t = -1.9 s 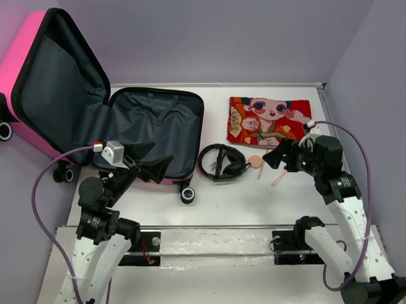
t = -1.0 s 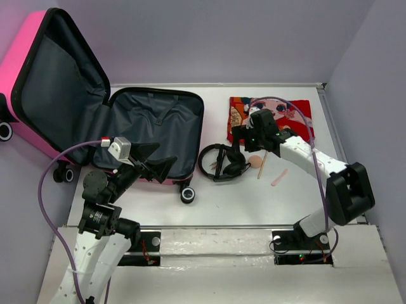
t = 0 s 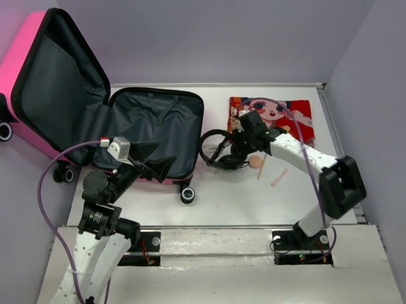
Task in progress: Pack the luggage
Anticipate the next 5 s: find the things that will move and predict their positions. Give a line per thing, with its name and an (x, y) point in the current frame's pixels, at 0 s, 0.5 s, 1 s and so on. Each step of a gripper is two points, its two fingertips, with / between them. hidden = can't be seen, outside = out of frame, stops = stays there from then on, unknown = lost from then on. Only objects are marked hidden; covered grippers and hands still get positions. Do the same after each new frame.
black headphones: (224, 150) (194, 119) (165, 151) stops
thin wooden stick: (263, 164) (263, 164) (263, 164) (263, 164) (263, 164) (256, 158) (250, 152) (201, 130) (172, 144) (154, 152) (154, 152)
robot's left gripper: (159, 143)/(176, 154) (153, 140)/(171, 150) (146, 139)/(165, 146) (149, 139)/(168, 145) (152, 139)/(170, 146) stops
robot's right gripper: (238, 151)/(244, 149) (209, 118)/(216, 116) (176, 130)/(192, 124) (253, 150)/(259, 150) (268, 155)/(275, 156) (264, 156)/(268, 157) (270, 155)/(270, 155) (198, 119)/(200, 119) (219, 146)/(232, 147) (250, 163)/(264, 164) (253, 153)/(253, 153)

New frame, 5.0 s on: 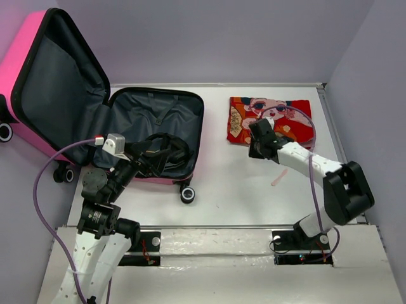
round peach makeup puff: hidden (146, 134) (136, 134) stops
small pink spatula: (279, 177) (279, 177) (279, 178) (279, 179) (279, 180) (277, 178) (255, 165) (186, 151) hidden hidden hidden
robot's left gripper: (152, 140)/(170, 148) (152, 140)/(170, 148) (153, 142)/(171, 151) (152, 143)/(170, 153) (151, 144)/(169, 155) (150, 145)/(168, 155) (150, 144)/(169, 155) (148, 141)/(167, 148) (165, 137)/(182, 140) (214, 118)/(235, 119) (232, 103)/(252, 106)
robot's right gripper: (253, 152)/(253, 152) (182, 117)/(201, 115) (274, 153)/(289, 161) (277, 168)/(288, 174) (279, 174)/(288, 179) (276, 177)/(280, 179) (261, 167)/(261, 167) (164, 125)/(179, 124) (278, 113)/(292, 122) (295, 133)/(308, 145) (302, 140)/(312, 152)

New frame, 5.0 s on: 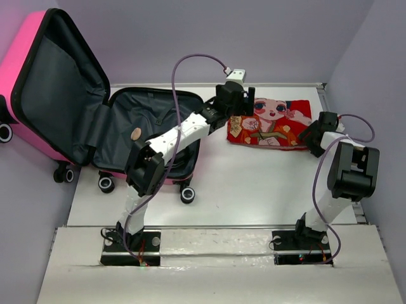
red cartoon-print towel: (270, 123) (271, 128) (271, 130) (268, 135) (265, 138) (265, 138) (265, 137) (264, 133) (214, 95) (175, 113) (154, 132)
robot's left gripper: (232, 103)/(252, 106) (231, 103)/(250, 105) (227, 118)/(238, 119) (229, 131)/(229, 131) (218, 136)/(237, 136) (217, 121)/(235, 120) (230, 123)/(233, 123) (238, 109)/(239, 109) (193, 65)/(195, 64) (100, 105)/(119, 92) (90, 118)/(114, 103)
robot's right gripper: (302, 140)/(312, 152) (302, 151)/(303, 153) (303, 155)/(304, 156) (302, 153)/(304, 155) (296, 147)/(307, 159) (294, 146)/(304, 157) (296, 150)/(297, 151) (294, 133)/(295, 134) (258, 86)/(259, 87) (175, 110)/(190, 111) (182, 107)/(197, 105)

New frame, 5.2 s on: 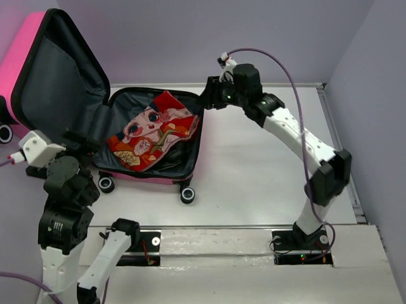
pink suitcase: (100, 109) (100, 109) (103, 109) (111, 110) (129, 118) (142, 127) (142, 127) (143, 127) (157, 127) (187, 128) (194, 128)
red cartoon-print towel: (154, 132) (154, 132) (154, 132) (154, 131) (152, 130) (152, 130) (152, 130) (152, 130) (165, 131) (195, 131) (202, 129)
robot's left gripper: (62, 150)/(84, 129) (40, 154)/(59, 135) (46, 140)/(51, 136) (51, 136)/(51, 136) (122, 137)/(122, 137) (169, 134)/(191, 138) (86, 102)/(107, 89) (77, 120)/(93, 104) (100, 121)/(115, 108) (140, 134)/(157, 126) (145, 121)/(165, 115)
robot's right gripper: (195, 101)/(203, 100) (209, 128)/(219, 123) (205, 133)/(218, 129) (199, 137)/(205, 137) (194, 134)/(194, 134) (199, 141)/(199, 141) (209, 135)/(209, 136) (208, 140)/(217, 139) (222, 119)/(235, 120) (223, 106)/(236, 108) (236, 90)/(250, 92)

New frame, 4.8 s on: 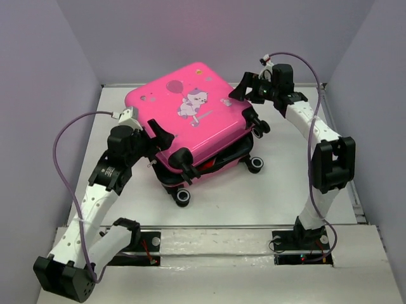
pink suitcase: (194, 128) (194, 128) (194, 128) (194, 128) (188, 128) (190, 134) (209, 125) stops
robot's left gripper: (154, 141)/(172, 135) (139, 73)/(158, 65) (132, 61)/(138, 57) (138, 76)/(147, 70) (140, 98)/(148, 91) (128, 121)/(139, 114) (149, 150)/(165, 143) (156, 142)/(173, 140) (180, 164)/(194, 167) (194, 171)/(208, 175) (194, 171)/(209, 175)
robot's right gripper: (229, 95)/(243, 97) (252, 104)/(252, 104) (238, 168)/(238, 168) (237, 166)/(237, 166) (234, 157)/(234, 157) (237, 121)/(238, 121) (233, 79)/(246, 85) (246, 98)/(247, 98) (228, 182)/(231, 179) (220, 181)/(226, 177) (222, 178)/(227, 174)

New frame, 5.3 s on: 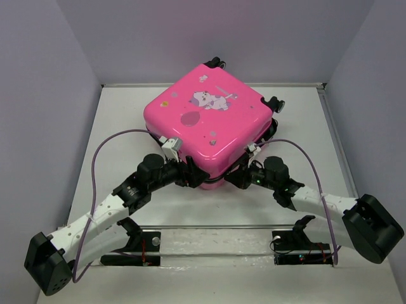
pink suitcase: (211, 123) (212, 122) (215, 121) (216, 120) (216, 120) (216, 120) (217, 124) (211, 131) (197, 133) (193, 132) (193, 132)
robot's left gripper: (195, 171)/(209, 175) (197, 168)/(212, 171) (199, 166)/(215, 167) (191, 92)/(210, 91) (154, 83)/(170, 74) (157, 85)/(171, 77) (166, 116)/(177, 105) (152, 125)/(165, 113) (149, 100)/(163, 89) (136, 94)/(152, 84) (137, 139)/(155, 133)
robot's right gripper: (225, 175)/(225, 174) (217, 188)/(217, 188) (197, 184)/(197, 184) (209, 206)/(221, 202) (263, 161)/(263, 161) (270, 149)/(270, 149) (266, 142)/(266, 142) (259, 127)/(267, 129) (246, 128)/(262, 131) (255, 114)/(265, 116) (236, 147)/(250, 147)

